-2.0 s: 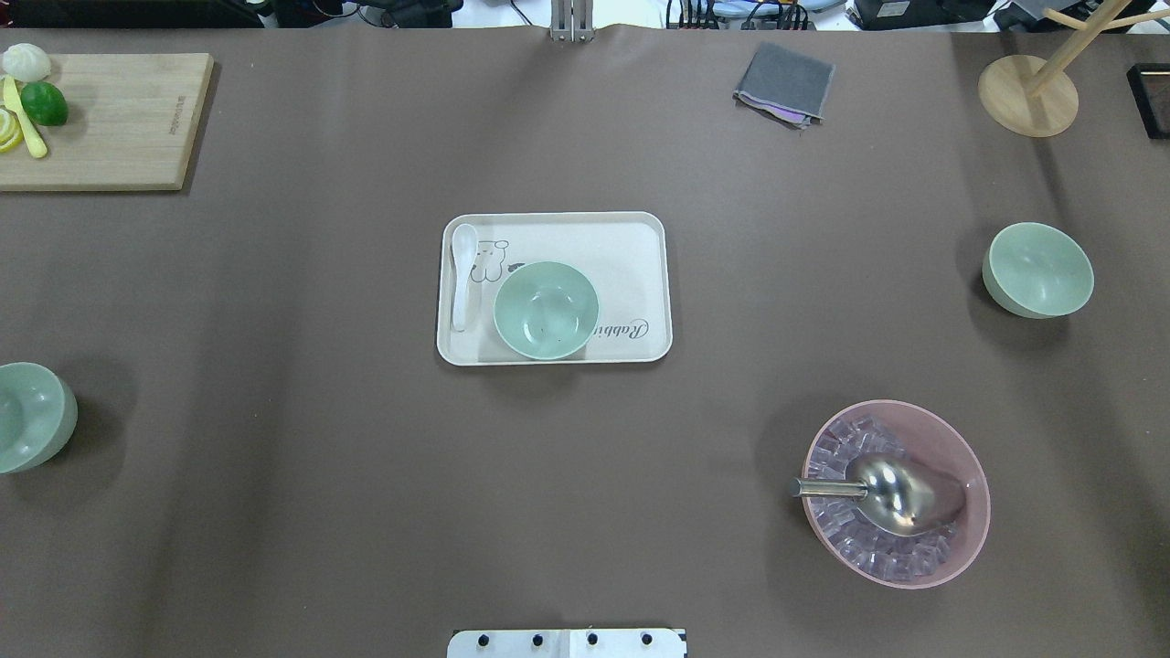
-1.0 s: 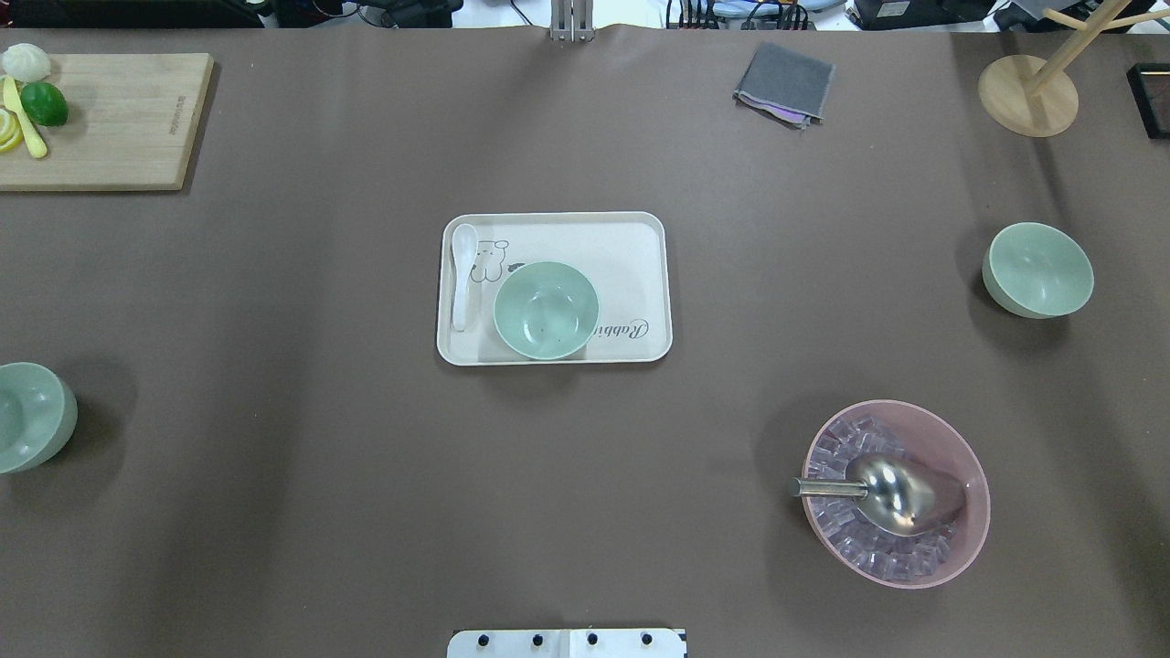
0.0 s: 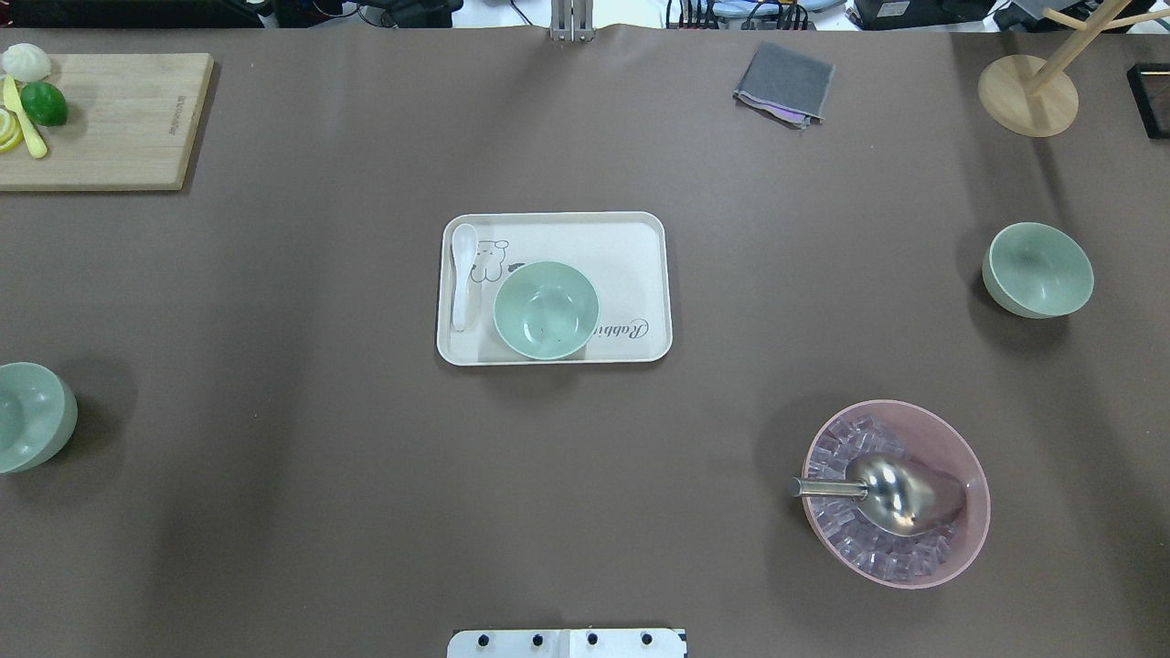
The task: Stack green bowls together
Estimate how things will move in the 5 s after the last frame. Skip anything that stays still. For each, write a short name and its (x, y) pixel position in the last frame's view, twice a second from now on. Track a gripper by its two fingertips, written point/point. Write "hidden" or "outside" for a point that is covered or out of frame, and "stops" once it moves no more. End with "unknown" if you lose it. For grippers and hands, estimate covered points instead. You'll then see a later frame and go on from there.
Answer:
light green bowl: (18, 417) (18, 417) (18, 417) (18, 417) (18, 417) (28, 417) (108, 393) (232, 354) (365, 325) (499, 319) (539, 311)
robot's left gripper: outside outside outside outside outside outside (27, 391)/(29, 392) (156, 340)/(158, 340) (342, 321)/(344, 321) (462, 324)/(464, 324) (487, 315)/(490, 315)

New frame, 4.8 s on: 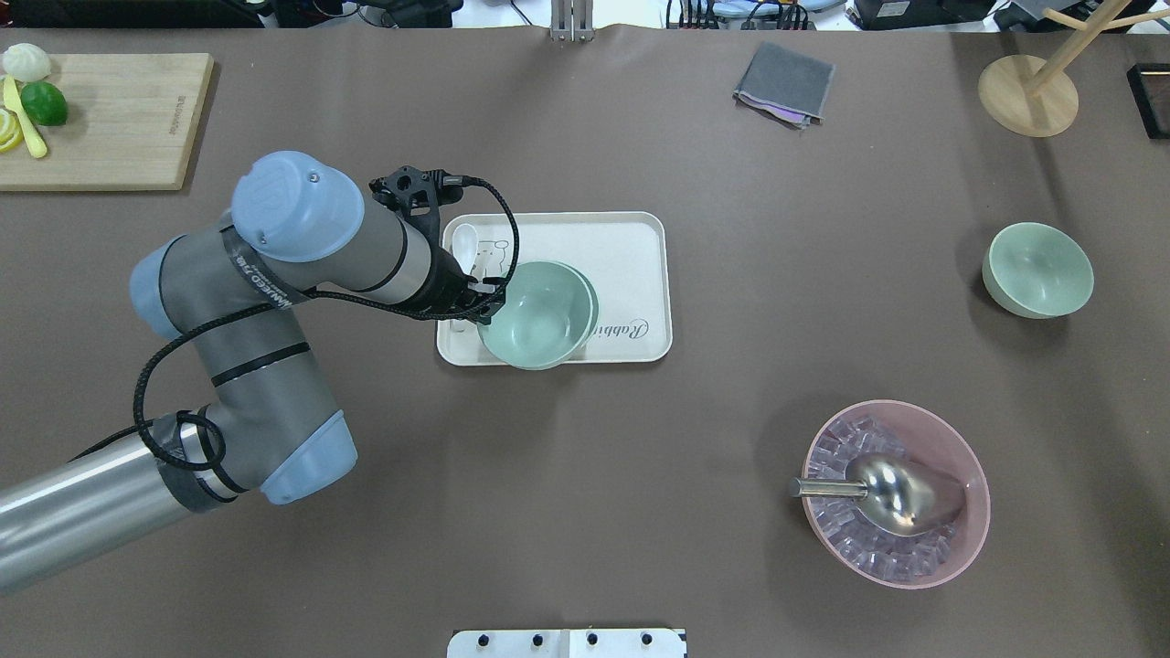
robot's left gripper: (480, 319)/(483, 319) (496, 309)/(499, 309) (496, 307)/(499, 307) (494, 305)/(497, 305) (492, 305)/(496, 305) (475, 303)/(513, 301) (388, 292)/(458, 297) (118, 232)/(180, 261) outside/(1, 284) outside outside
robot's right gripper: outside outside outside outside outside outside outside outside (1129, 220)/outside (1072, 227)/(1126, 226) (1072, 265)/(1123, 264)

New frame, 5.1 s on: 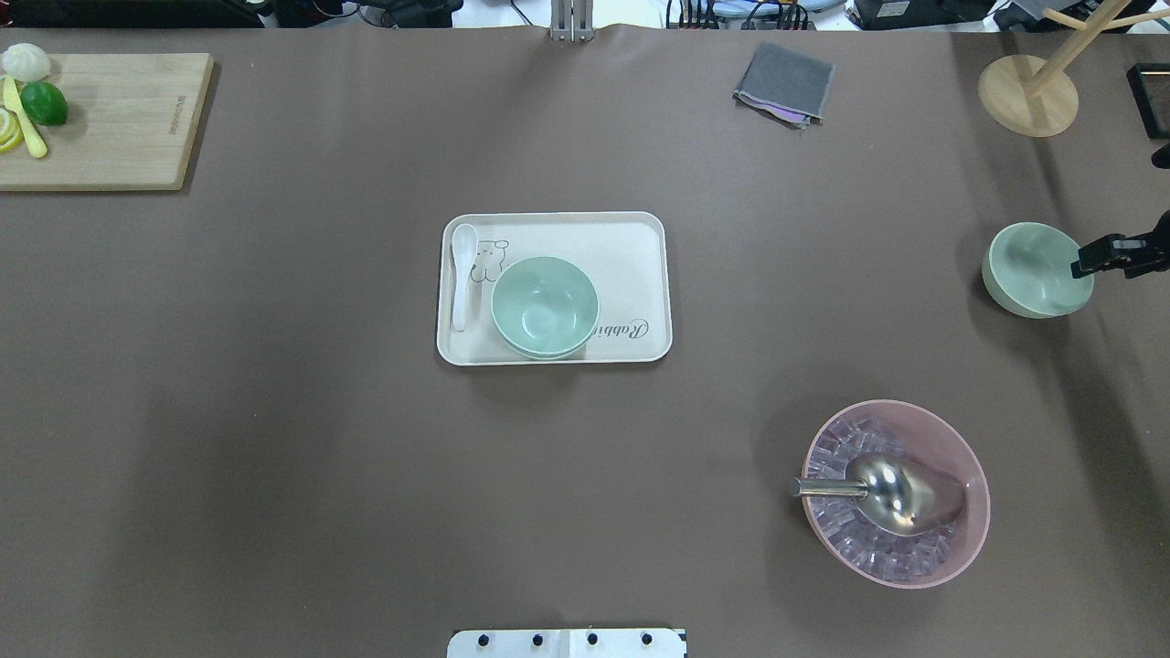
light green bowl: (1037, 271) (1037, 271) (1036, 270) (1018, 258) (1001, 245) (927, 234) (784, 227) (642, 220) (587, 254) (547, 289) (545, 289)
robot's right gripper: (1076, 269)/(1126, 269) (1071, 271)/(1105, 272) (1071, 275)/(1097, 275) (1074, 276)/(1081, 276) (1052, 250)/(1055, 250) (943, 201)/(946, 201) (793, 198)/(796, 199) (692, 229)/(695, 230) (624, 290)/(628, 291) (596, 307)/(600, 308) (599, 302)/(602, 303)

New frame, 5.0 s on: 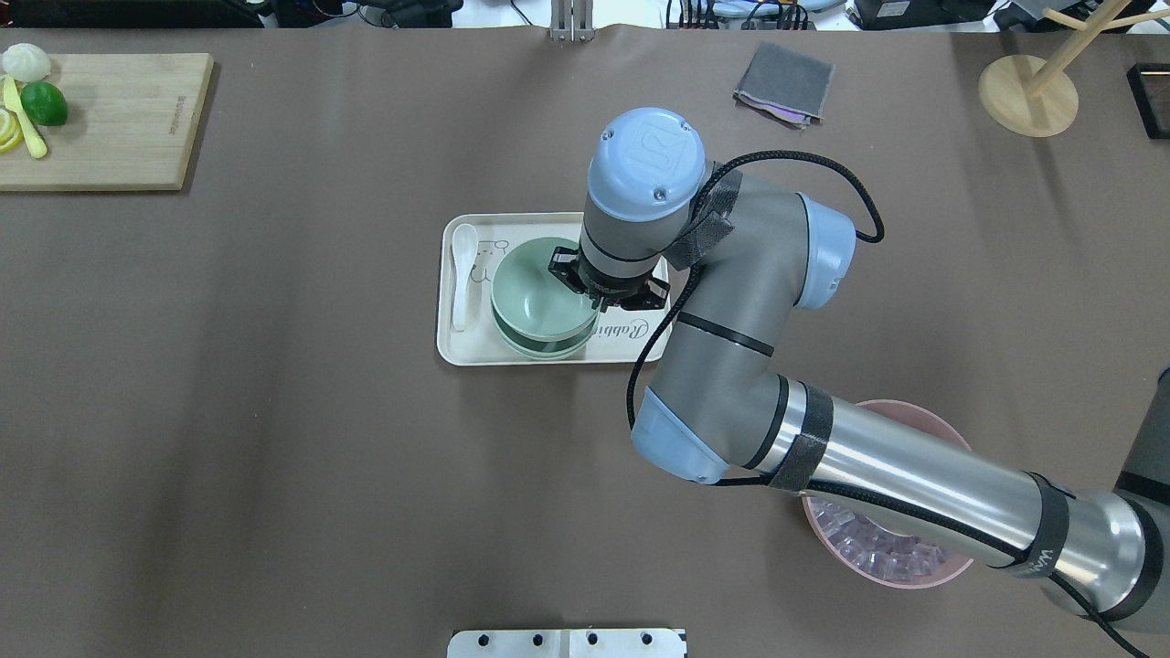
robot's right gripper: (599, 302)/(602, 303) (594, 299)/(597, 300) (595, 303)/(598, 304) (594, 308)/(598, 309) (581, 304)/(608, 313) (570, 277)/(637, 300) (650, 242)/(720, 263) (824, 205)/(897, 212) (1011, 229)/(1091, 238) outside outside

